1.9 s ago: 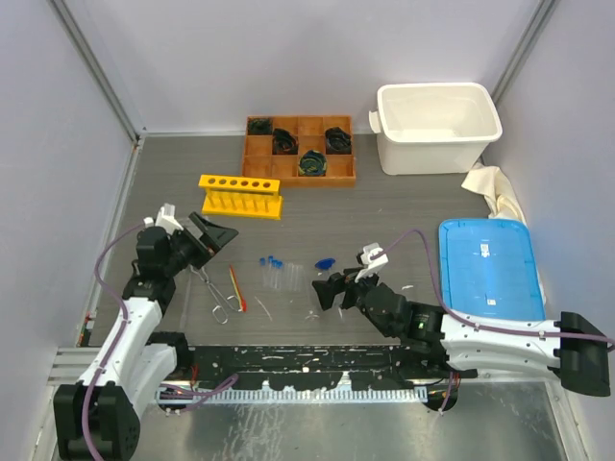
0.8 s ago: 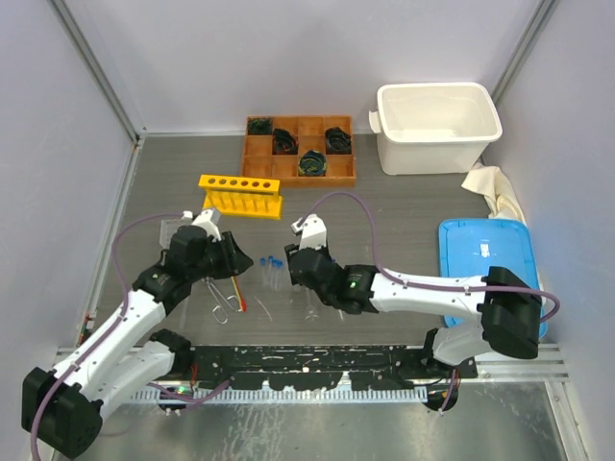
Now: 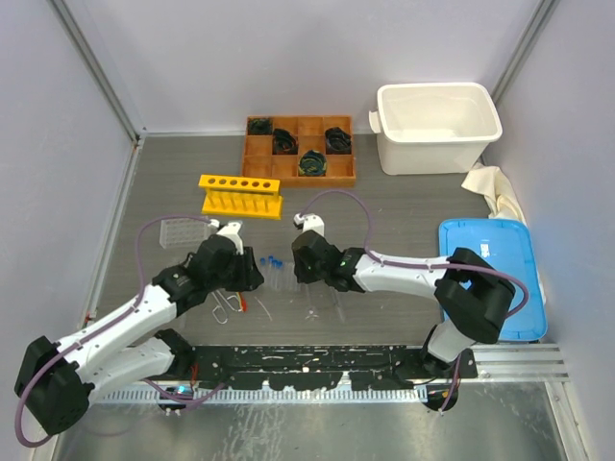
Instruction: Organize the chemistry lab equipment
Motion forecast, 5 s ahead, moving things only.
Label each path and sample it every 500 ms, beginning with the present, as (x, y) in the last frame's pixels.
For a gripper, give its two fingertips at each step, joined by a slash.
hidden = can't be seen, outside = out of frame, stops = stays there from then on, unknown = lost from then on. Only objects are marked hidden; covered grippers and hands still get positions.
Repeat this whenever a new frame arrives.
robot's left gripper: (252, 278)/(262, 278) (256, 281)/(266, 282) (256, 281)/(268, 282) (257, 281)/(269, 282) (257, 282)/(272, 283) (262, 278)/(278, 280) (272, 270)/(284, 270) (288, 256)/(294, 257) (292, 261)/(306, 261) (298, 259)/(307, 259) (299, 262)/(306, 261)
robot's right gripper: (296, 271)/(303, 269) (297, 276)/(303, 275) (294, 278)/(300, 277) (293, 281)/(303, 278) (298, 283)/(304, 281) (301, 281)/(303, 280) (310, 287)/(313, 286) (321, 296)/(324, 294) (305, 284)/(308, 282) (302, 280)/(305, 279) (302, 278)/(306, 277)

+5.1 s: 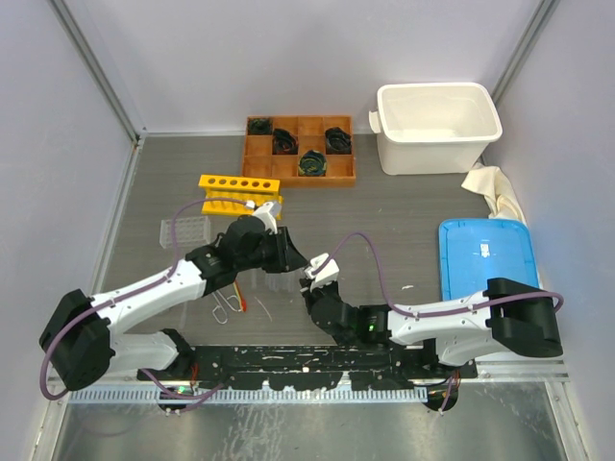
robot's left gripper: (299, 262)/(306, 261) (301, 260)/(304, 260) (289, 249)/(293, 249) (269, 198)/(273, 198) (262, 176)/(266, 176) (265, 174)/(269, 174) (262, 174)/(266, 175) (263, 179)/(267, 179) (264, 183)/(268, 183) (261, 190)/(270, 189) (250, 202)/(264, 200)
robot's right gripper: (302, 278)/(306, 277) (300, 280)/(308, 277) (298, 283)/(314, 276) (312, 285)/(327, 278) (317, 278)/(335, 271) (318, 277)/(336, 270) (319, 275)/(337, 269) (319, 276)/(337, 269) (319, 276)/(337, 269) (318, 276)/(336, 269) (309, 277)/(327, 270)

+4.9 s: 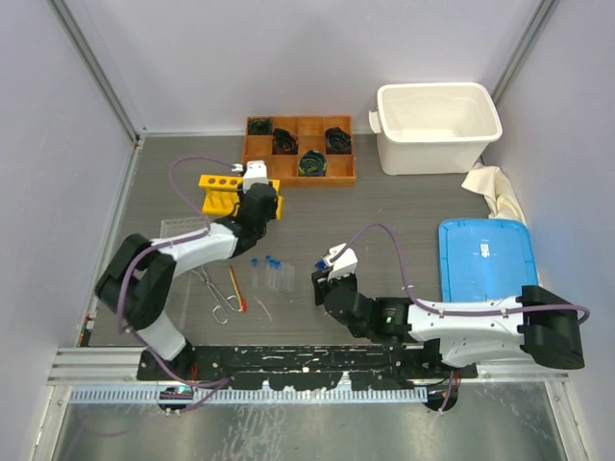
robot's left gripper: (254, 201)/(267, 200) (239, 226)/(252, 223) (236, 261)/(248, 258) (238, 267)/(251, 264) (239, 268)/(252, 266) (243, 271)/(256, 269) (253, 269)/(265, 267) (265, 271)/(276, 269) (268, 274)/(280, 272) stops
robot's right gripper: (313, 277)/(331, 270) (297, 276)/(310, 272) (291, 274)/(299, 272) (288, 288)/(298, 286) (287, 286)/(295, 284) (297, 286)/(301, 285) (297, 298)/(302, 296) (290, 295)/(294, 293) (283, 296)/(287, 293) (289, 296)/(294, 293) (289, 295)/(294, 293)

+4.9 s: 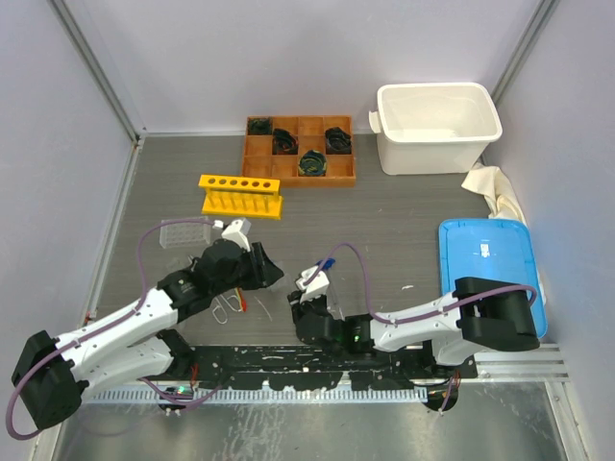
robot's left gripper: (271, 273)/(282, 272) (271, 272)/(282, 270) (275, 273)/(286, 272) (280, 271)/(289, 270) (283, 270)/(287, 270) (283, 270)/(287, 270) (282, 270)/(285, 270) (270, 256)/(274, 256) (253, 208)/(257, 208) (241, 180)/(245, 180) (252, 176)/(256, 176)
robot's right gripper: (289, 295)/(294, 293) (291, 294)/(296, 292) (286, 295)/(291, 293) (284, 295)/(289, 293) (284, 295)/(289, 293) (285, 296)/(290, 293) (281, 298)/(291, 293) (279, 301)/(296, 292) (299, 297)/(316, 290) (303, 295)/(321, 288) (304, 292)/(322, 285)

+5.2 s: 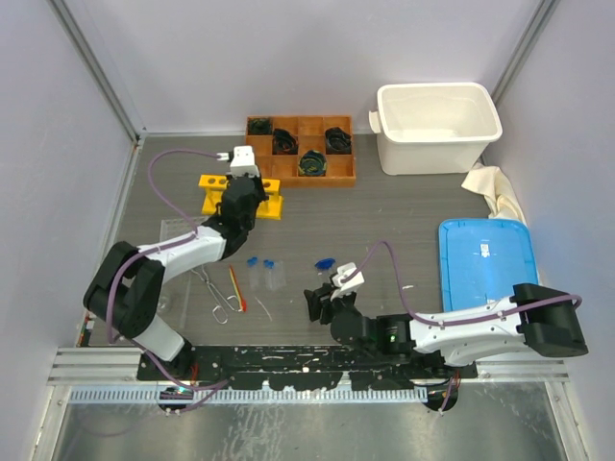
robot's left gripper: (254, 173)/(257, 173) (252, 173)/(256, 173) (247, 172)/(251, 172) (248, 176)/(252, 175) (250, 181)/(254, 180) (247, 189)/(258, 188) (238, 197)/(254, 193) (243, 251)/(257, 248) (237, 259)/(252, 256) (238, 264)/(252, 261) (239, 266)/(253, 263)
robot's right gripper: (306, 290)/(323, 284) (306, 291)/(324, 284) (306, 291)/(324, 284) (307, 291)/(325, 284) (310, 290)/(327, 283) (309, 291)/(326, 284) (298, 283)/(317, 276) (281, 276)/(295, 271) (282, 285)/(294, 280) (283, 282)/(294, 278) (283, 278)/(286, 277)

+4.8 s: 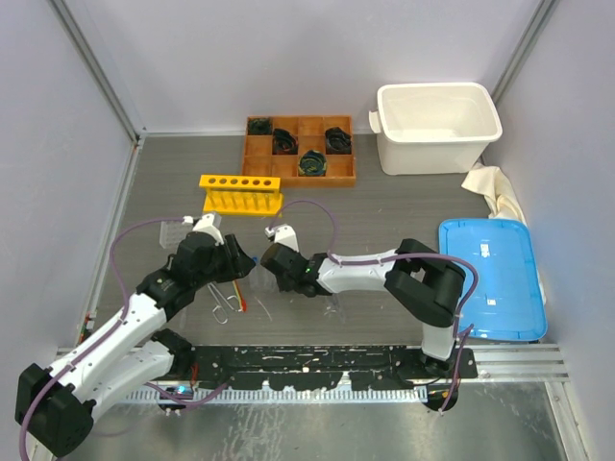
robot's left gripper: (239, 264)/(253, 261) (242, 268)/(256, 265) (259, 271)/(272, 269) (273, 268)/(285, 267) (283, 269)/(291, 268) (286, 266)/(290, 266) (268, 233)/(272, 233) (212, 191)/(216, 189) (226, 180)/(230, 179) (229, 172)/(232, 172) (236, 176)/(240, 175)
robot's right gripper: (282, 279)/(288, 276) (291, 280)/(294, 279) (293, 292)/(297, 290) (293, 289)/(297, 287) (291, 288)/(295, 286) (292, 287)/(298, 284) (294, 294)/(306, 287) (297, 295)/(309, 289) (299, 293)/(310, 287) stops

